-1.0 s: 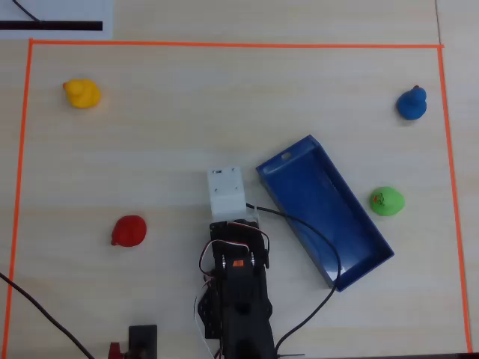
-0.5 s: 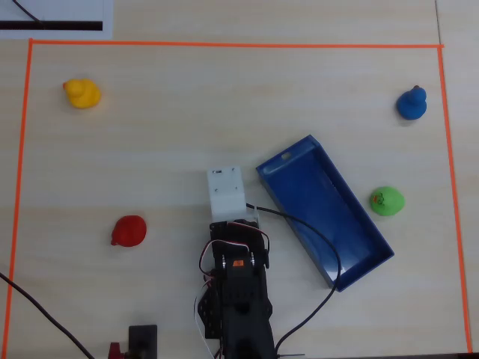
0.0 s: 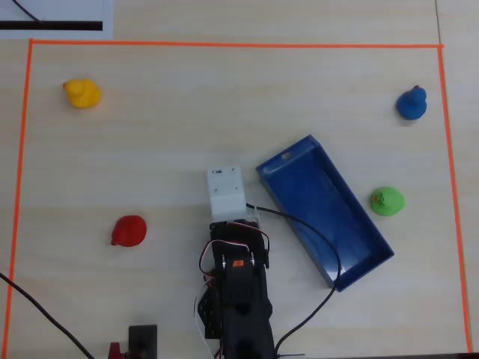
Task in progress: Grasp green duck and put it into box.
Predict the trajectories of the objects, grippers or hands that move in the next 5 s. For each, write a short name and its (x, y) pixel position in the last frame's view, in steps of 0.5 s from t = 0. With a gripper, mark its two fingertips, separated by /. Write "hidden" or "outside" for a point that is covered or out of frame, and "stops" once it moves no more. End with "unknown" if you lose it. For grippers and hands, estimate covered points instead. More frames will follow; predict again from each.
gripper: (233, 222)/(230, 223) (233, 222)/(228, 223) (233, 222)/(228, 223) (235, 216)/(235, 216) (294, 115)/(291, 113) (470, 130)/(461, 112) (411, 194)/(402, 178) (403, 202)/(392, 183) (393, 217)/(376, 191) (391, 218)/(374, 192) (394, 214)/(378, 190)

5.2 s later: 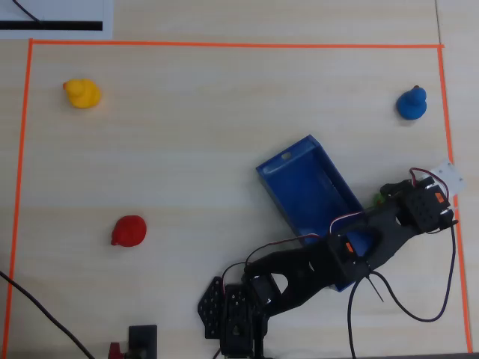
green rubber duck: (388, 204) hidden hidden hidden hidden hidden (342, 227) stops
gripper: (396, 213)/(384, 195) (401, 211)/(394, 201) (405, 200)/(396, 189) (354, 231)/(345, 221) (351, 231)/(343, 221) (353, 231)/(335, 212) (371, 167)/(364, 157) (240, 167)/(240, 167) (234, 221)/(234, 221) (233, 223)/(233, 223) (234, 223)/(227, 224)

